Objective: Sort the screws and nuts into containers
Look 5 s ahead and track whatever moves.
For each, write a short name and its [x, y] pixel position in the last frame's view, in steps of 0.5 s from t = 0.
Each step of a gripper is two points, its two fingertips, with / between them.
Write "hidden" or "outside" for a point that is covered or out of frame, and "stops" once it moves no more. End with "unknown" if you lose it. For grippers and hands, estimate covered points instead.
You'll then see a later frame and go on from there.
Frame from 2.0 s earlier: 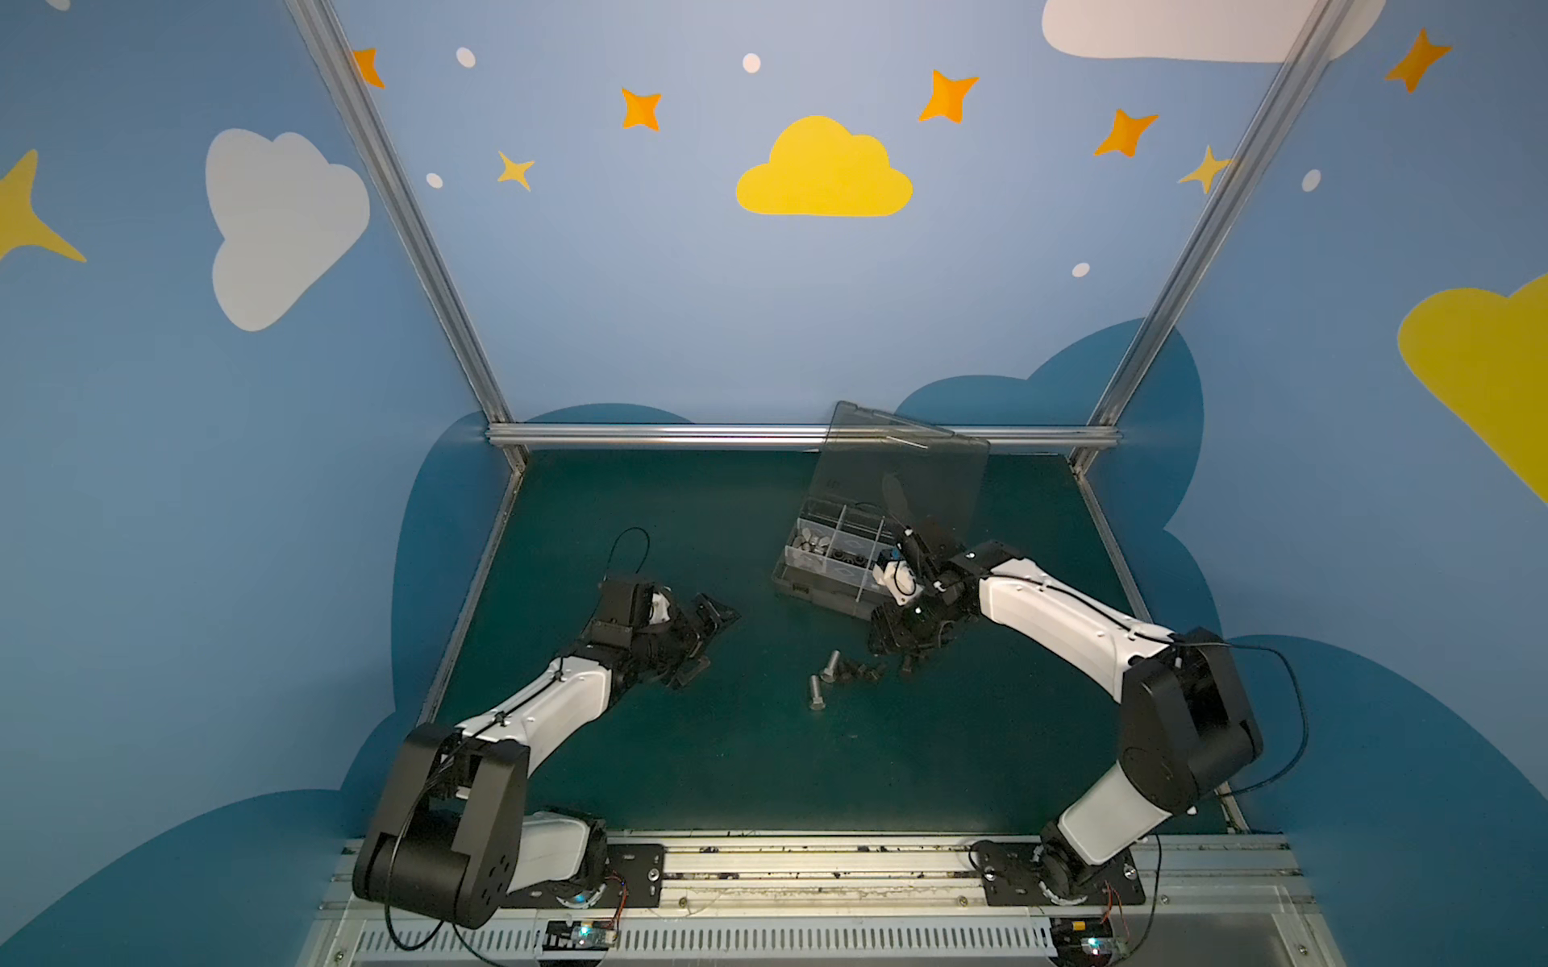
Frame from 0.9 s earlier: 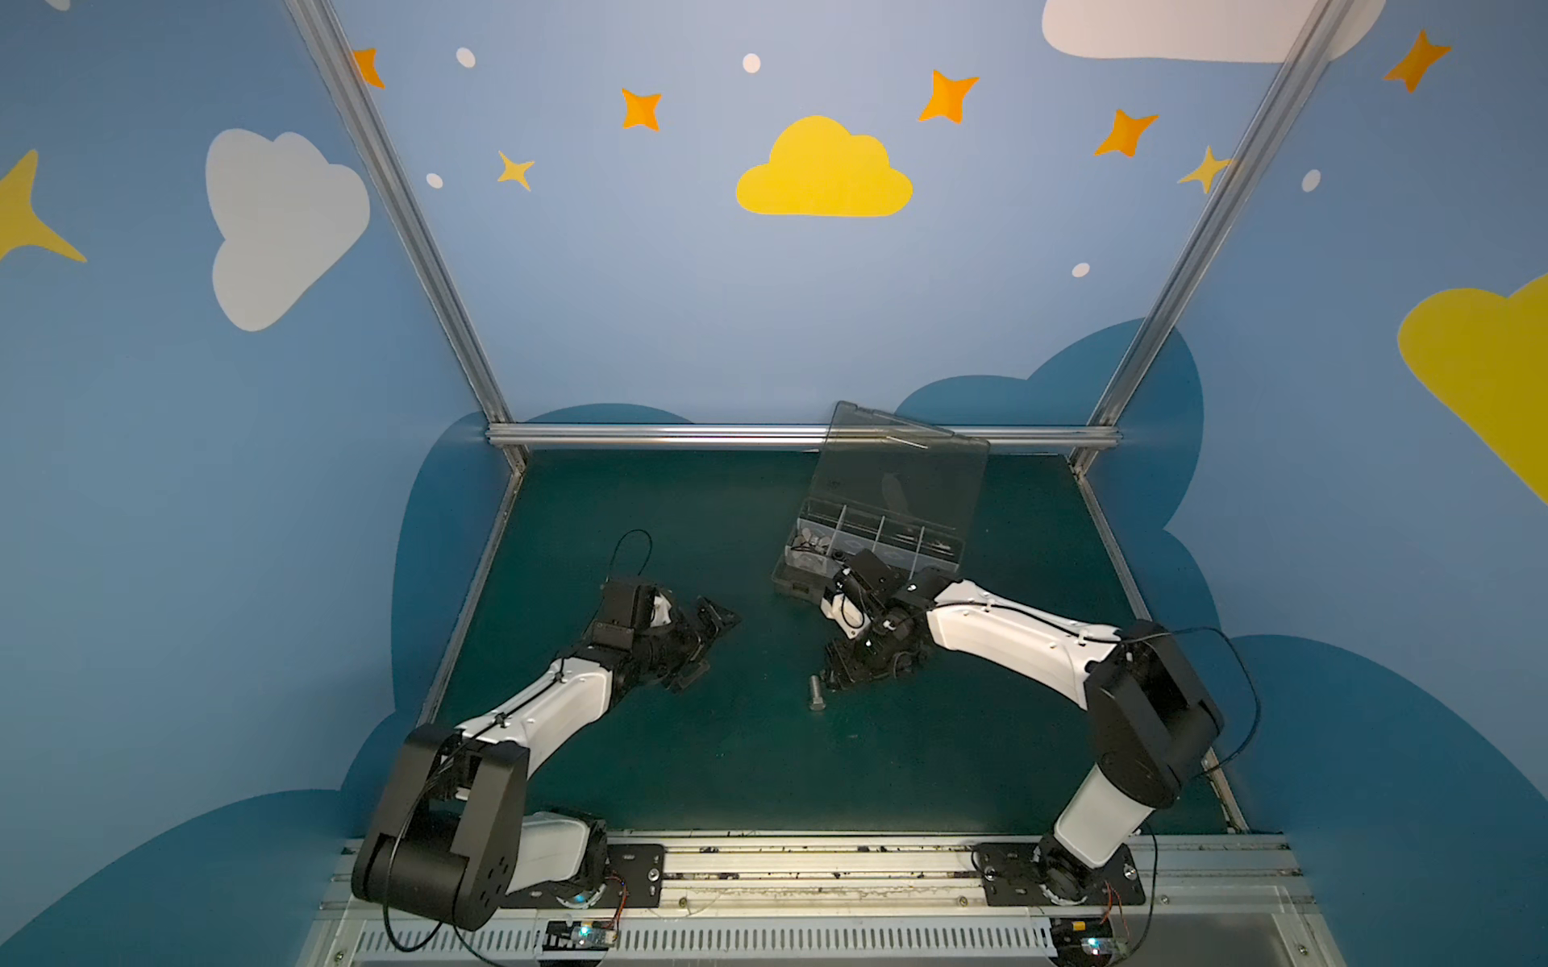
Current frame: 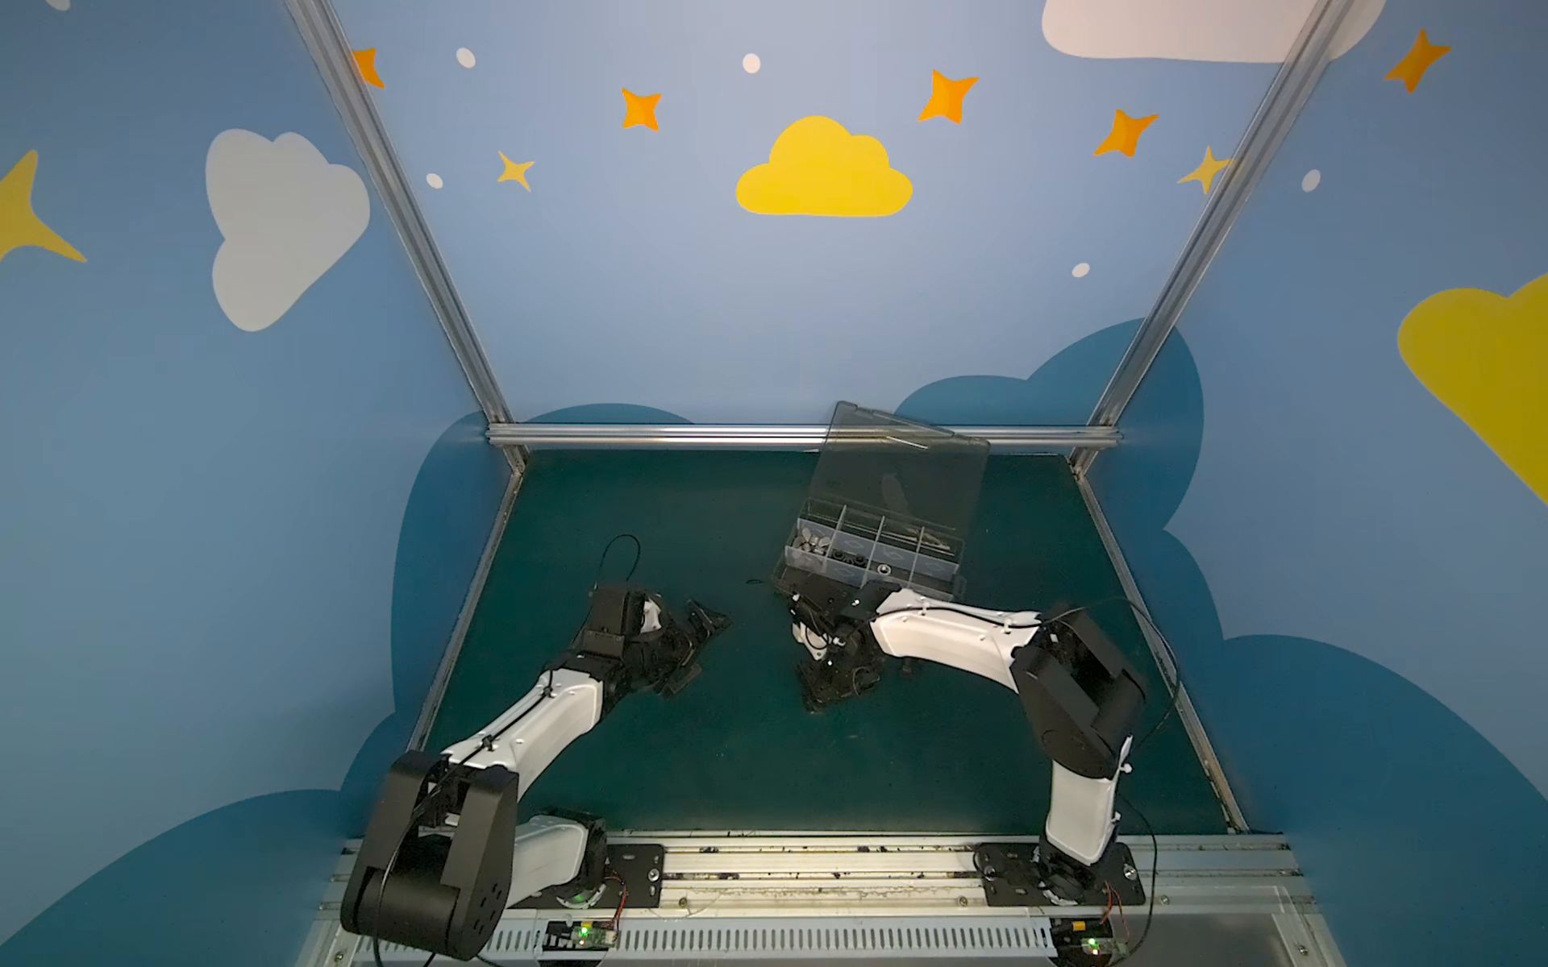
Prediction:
right gripper: [803, 696]/[822, 711] [806, 699]/[820, 708] [808, 701]/[818, 706] [812, 669]/[823, 674] [818, 629]/[829, 633] [824, 588]/[836, 593] [823, 583]/[840, 589] [824, 604]/[844, 612] [818, 641]/[843, 651] [812, 663]/[839, 674] [808, 667]/[839, 677]

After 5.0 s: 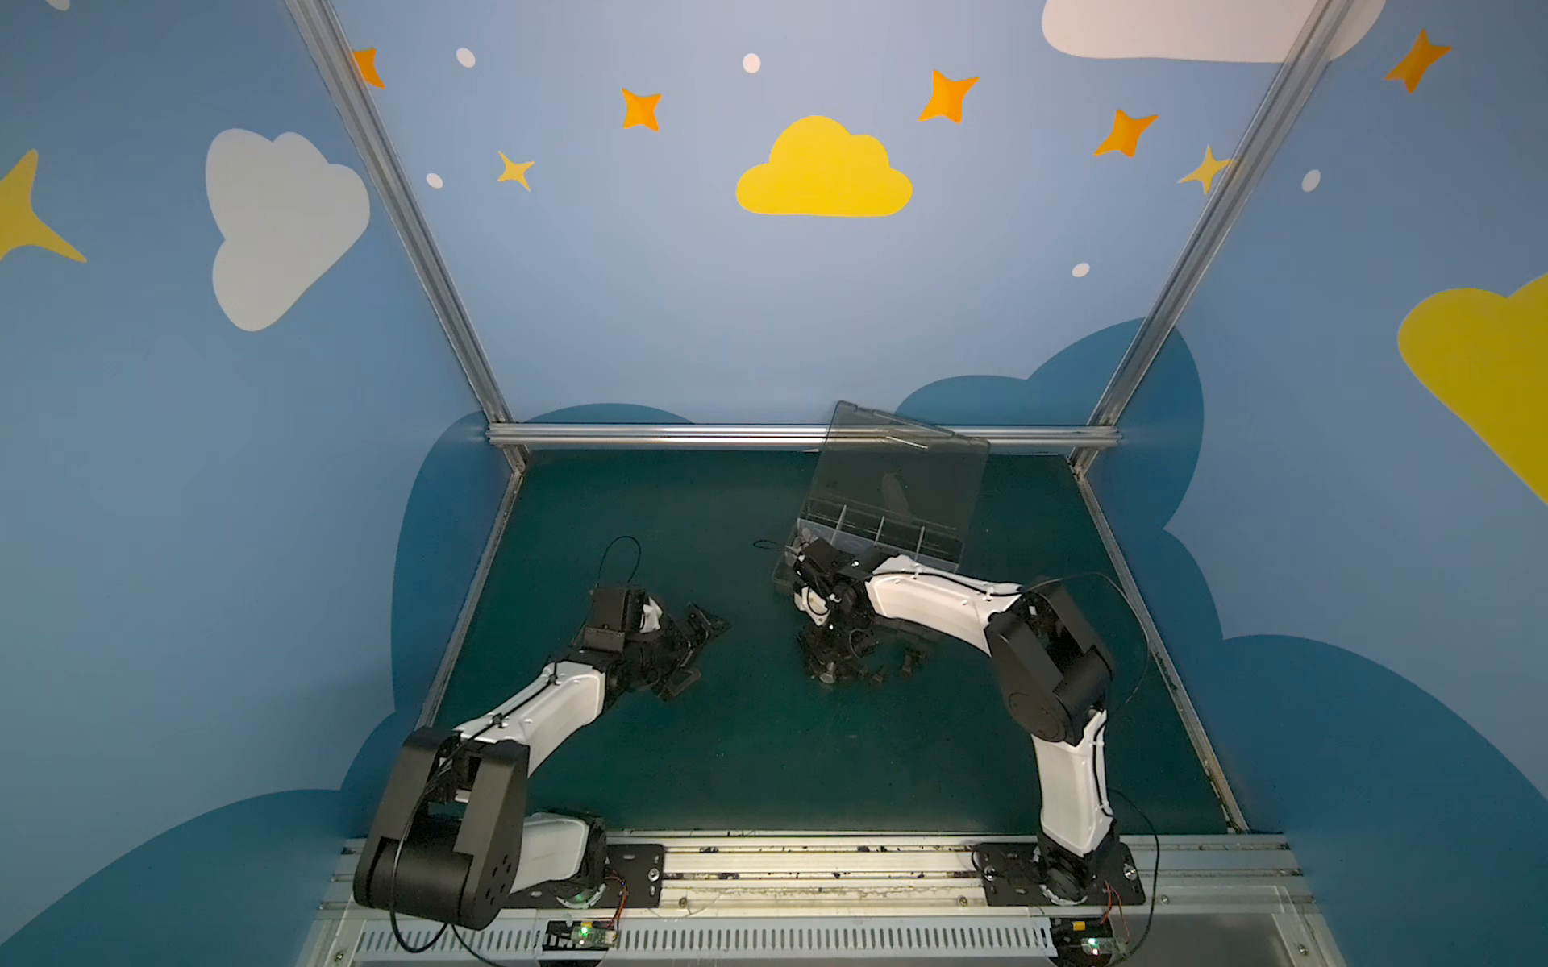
silver bolt: [830, 667] [827, 676] [827, 678] [827, 678] [826, 643] [826, 590] stops
right gripper: [808, 667]/[839, 677] [810, 677]/[835, 683] [814, 682]/[831, 685] [816, 682]/[831, 684] [817, 644]/[832, 648] [820, 587]/[834, 593] [825, 579]/[838, 584] [832, 574]/[847, 582] [849, 614]/[868, 624] [839, 682]/[856, 694] [835, 689]/[851, 699]

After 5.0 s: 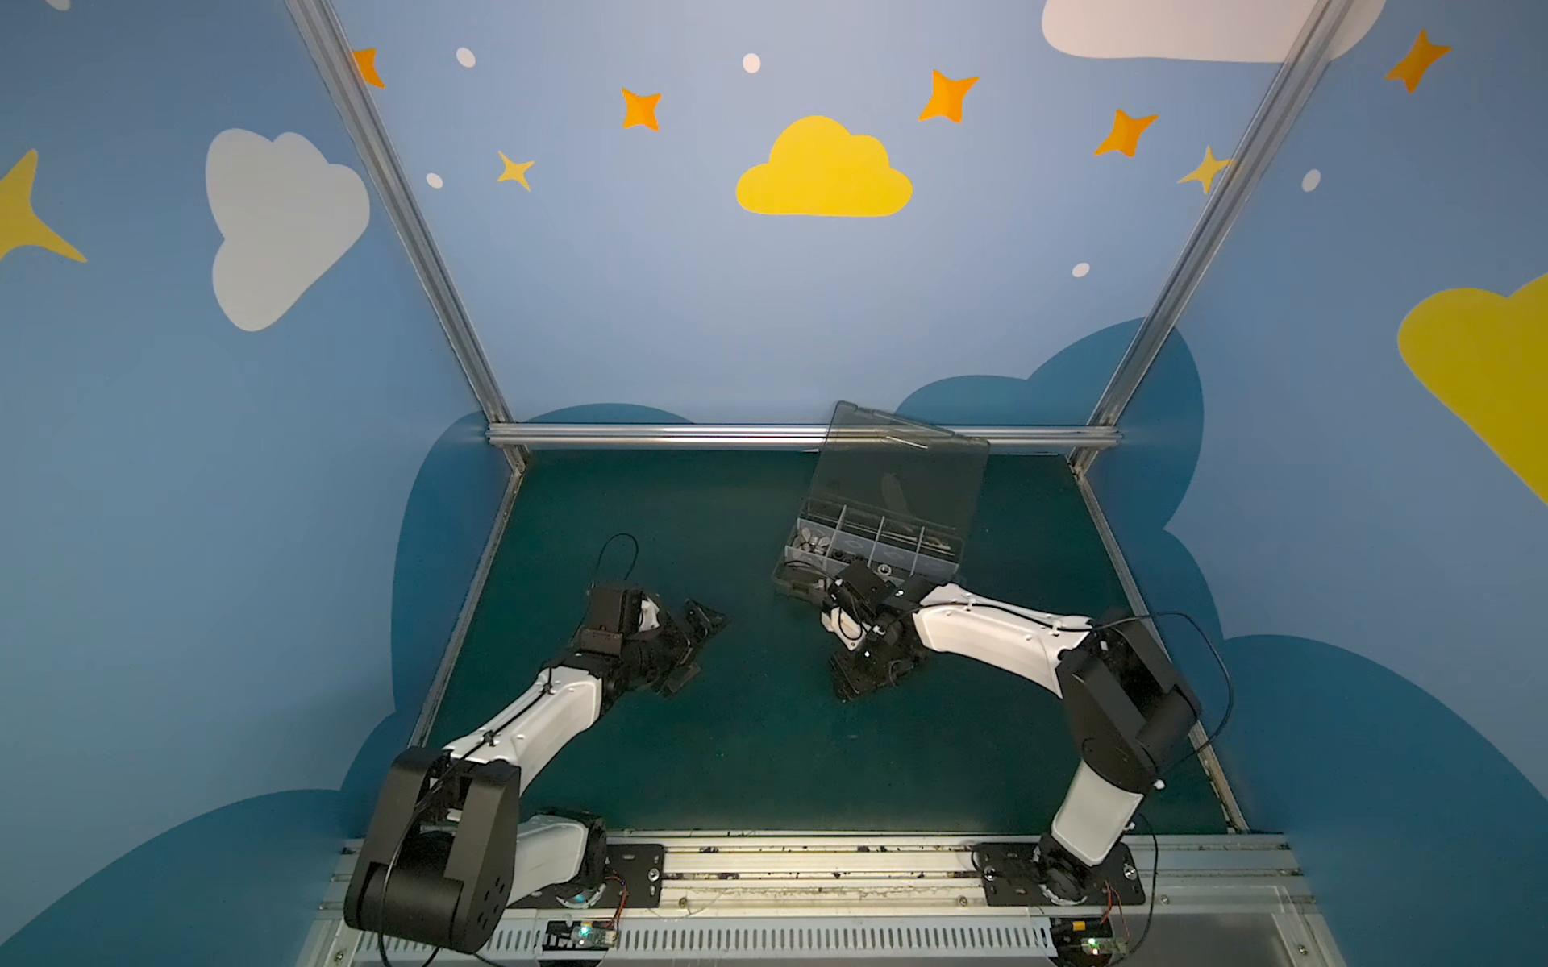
right gripper: [835, 689]/[851, 699] [827, 687]/[847, 696] [826, 687]/[844, 694] [835, 689]/[846, 694] [839, 683]/[848, 688] [865, 616]/[875, 620] [882, 589]/[891, 593] [884, 597]/[896, 602] [880, 597]/[900, 604] [870, 615]/[894, 623] [853, 652]/[877, 662]

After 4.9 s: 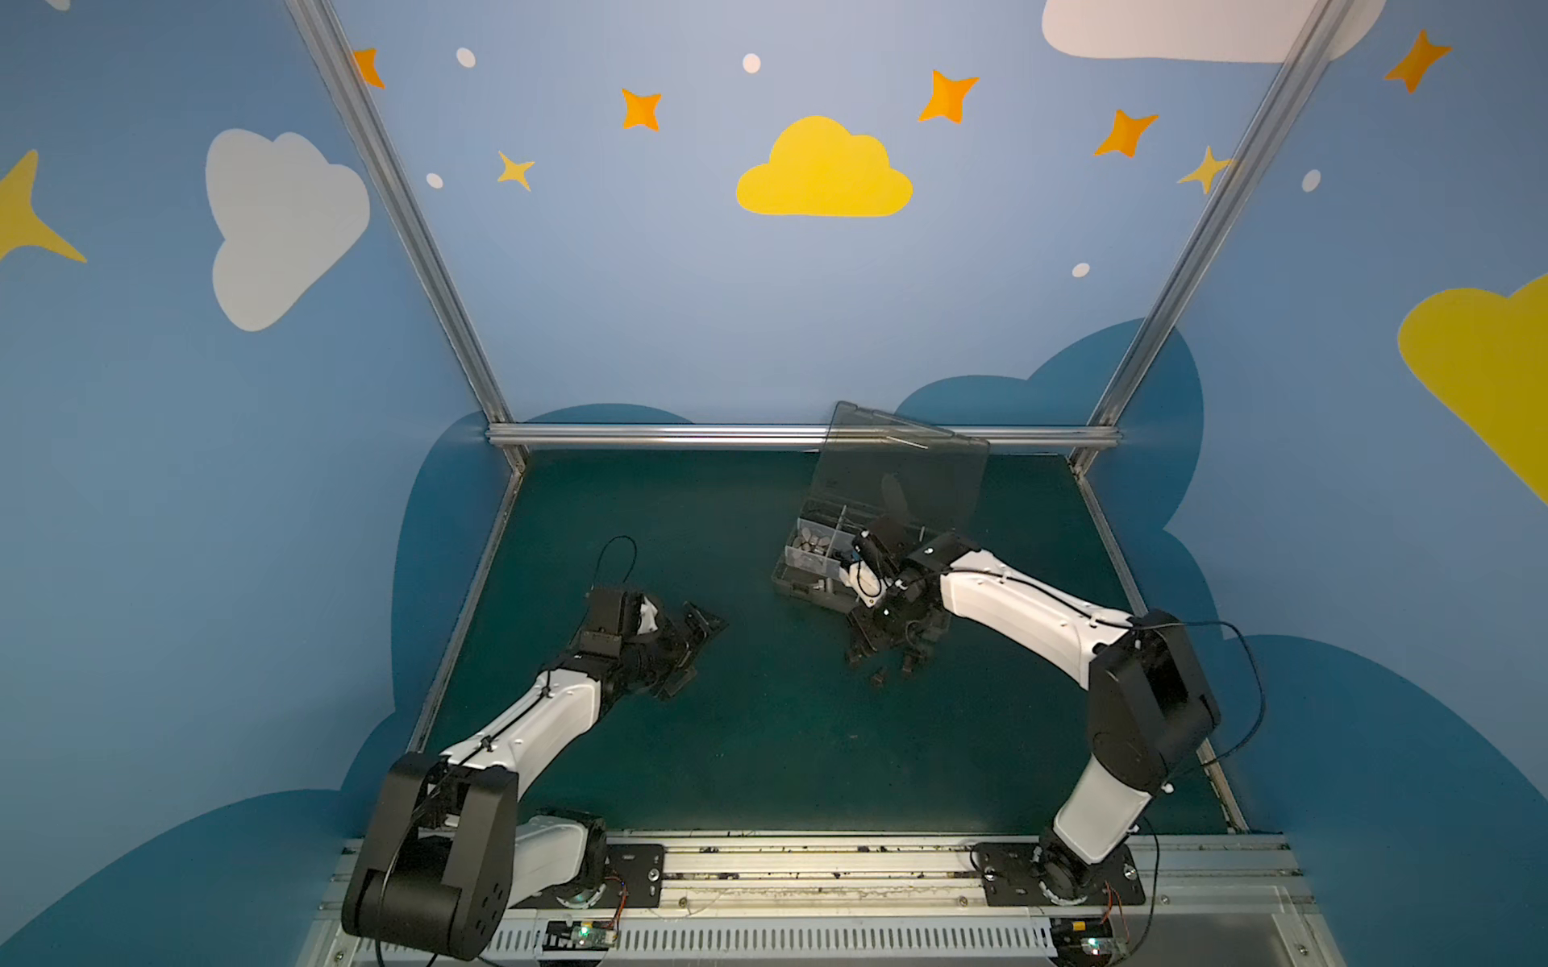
right gripper: [854, 650]/[878, 660] [847, 660]/[871, 668] [841, 670]/[865, 675] [843, 670]/[860, 675] [844, 670]/[857, 674] [844, 660]/[856, 665] [852, 645]/[864, 650] [861, 629]/[873, 634] [862, 620]/[877, 626] [843, 639]/[862, 648] [834, 649]/[855, 655]

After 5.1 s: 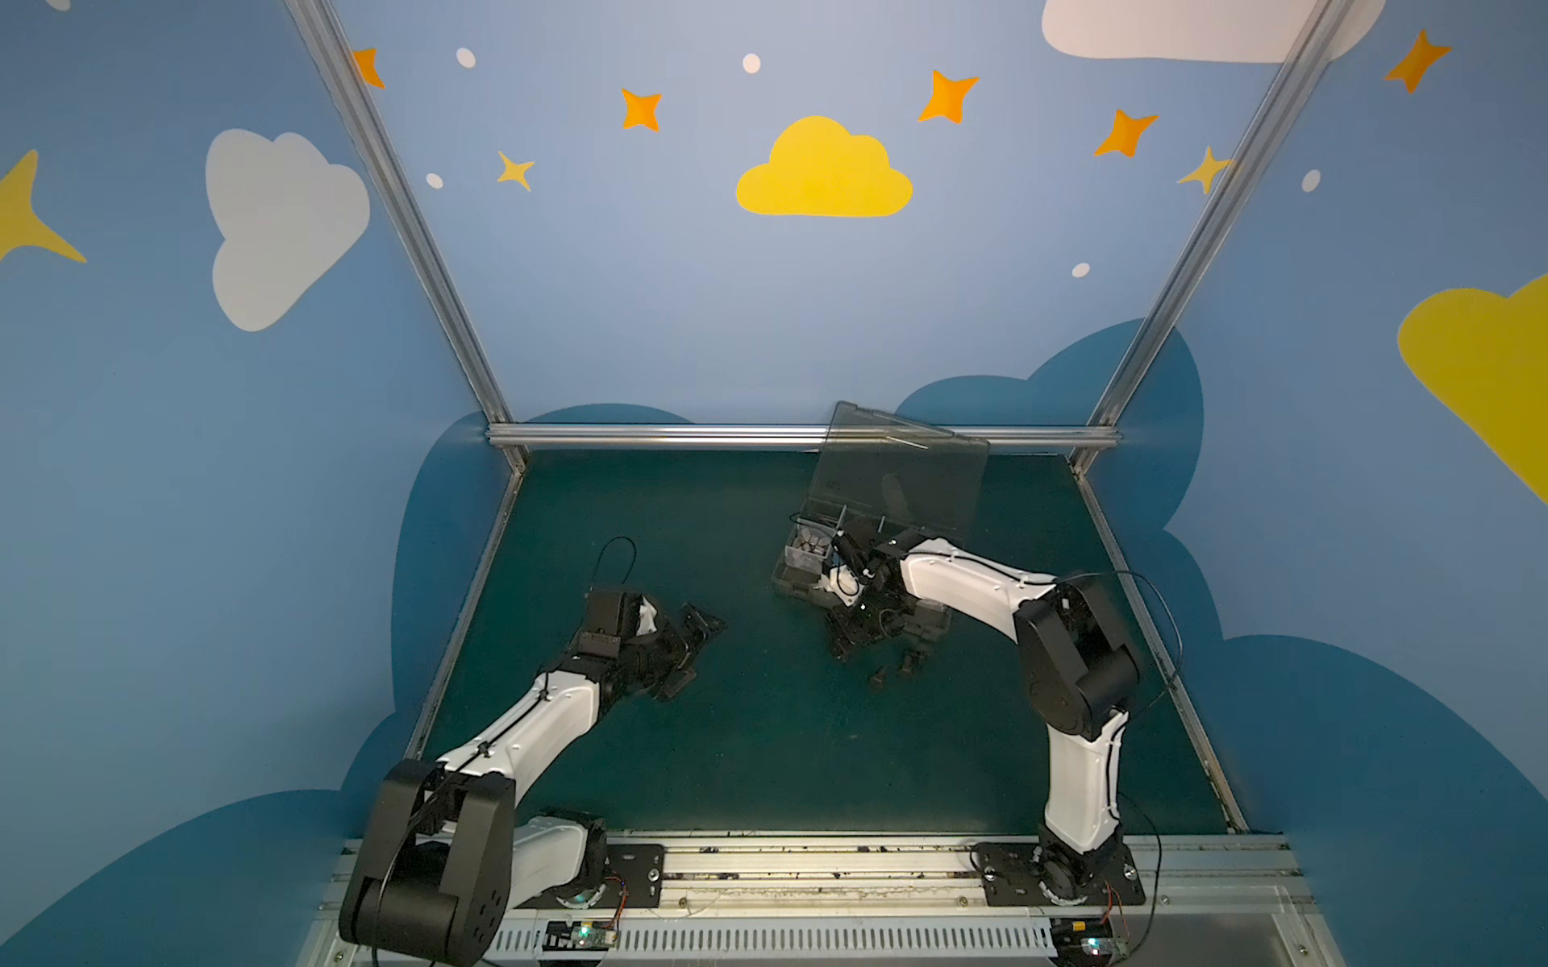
right gripper: [832, 650]/[854, 655] [830, 652]/[852, 657] [831, 653]/[851, 658] [835, 654]/[850, 658] [839, 655]/[849, 658] [839, 650]/[849, 653] [873, 583]/[883, 587] [876, 590]/[885, 595] [872, 612]/[890, 620] [869, 635]/[895, 645] [866, 658]/[900, 670]

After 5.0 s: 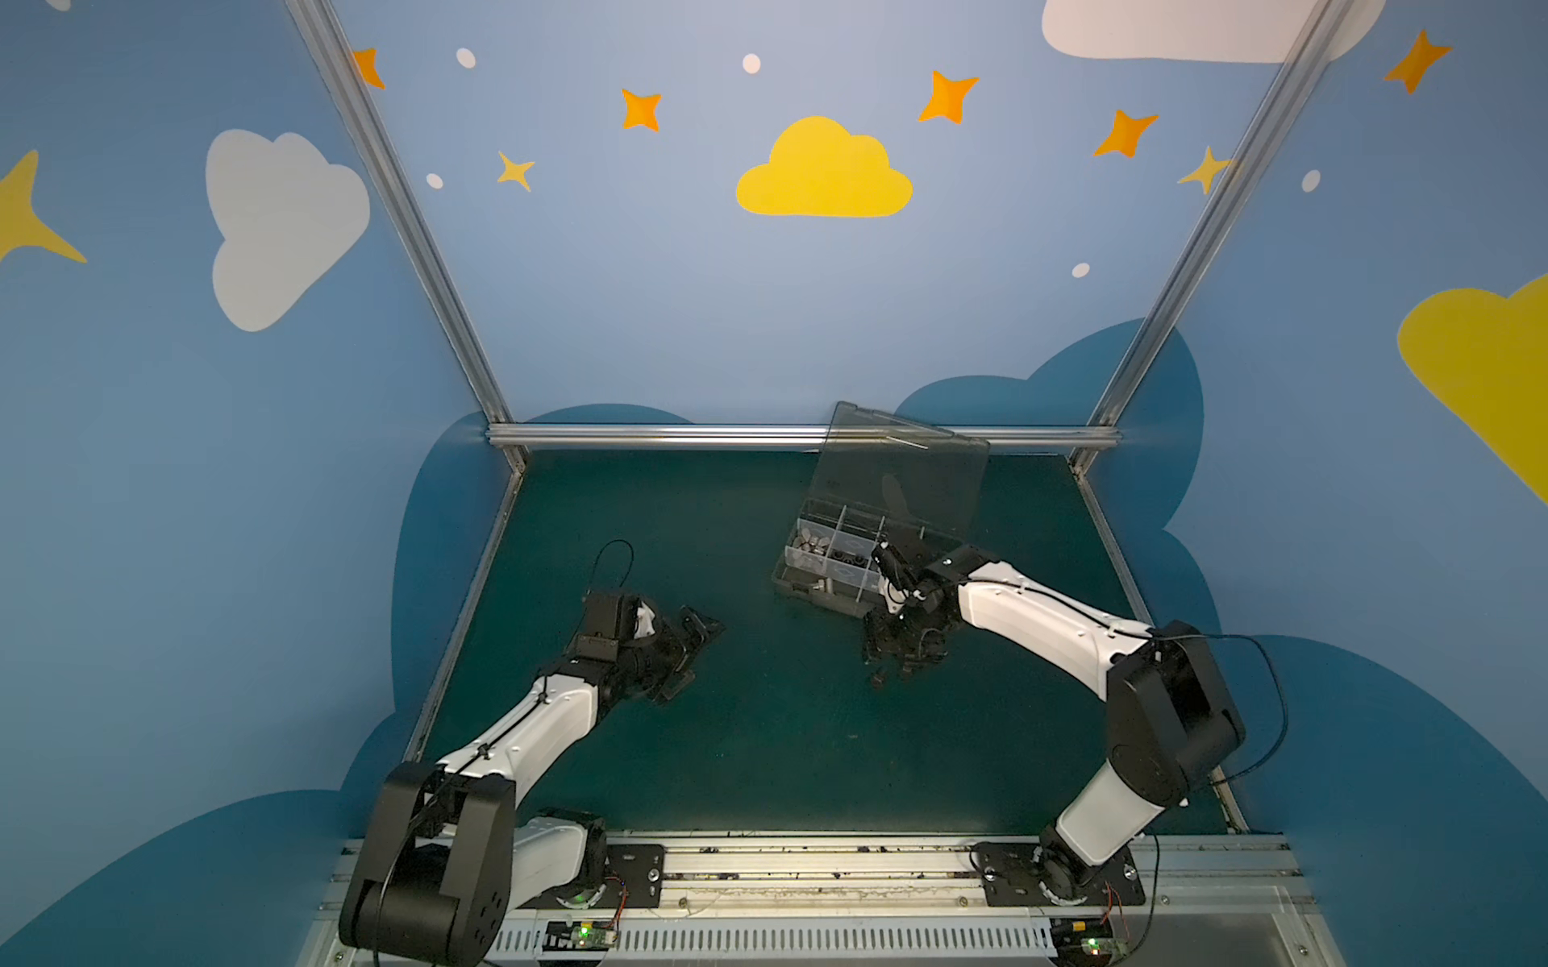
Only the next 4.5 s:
right gripper: [866, 658]/[900, 670] [856, 666]/[890, 678] [852, 671]/[886, 683] [853, 674]/[885, 684] [862, 676]/[883, 682] [863, 663]/[881, 668] [885, 619]/[900, 624] [886, 605]/[901, 610] stops

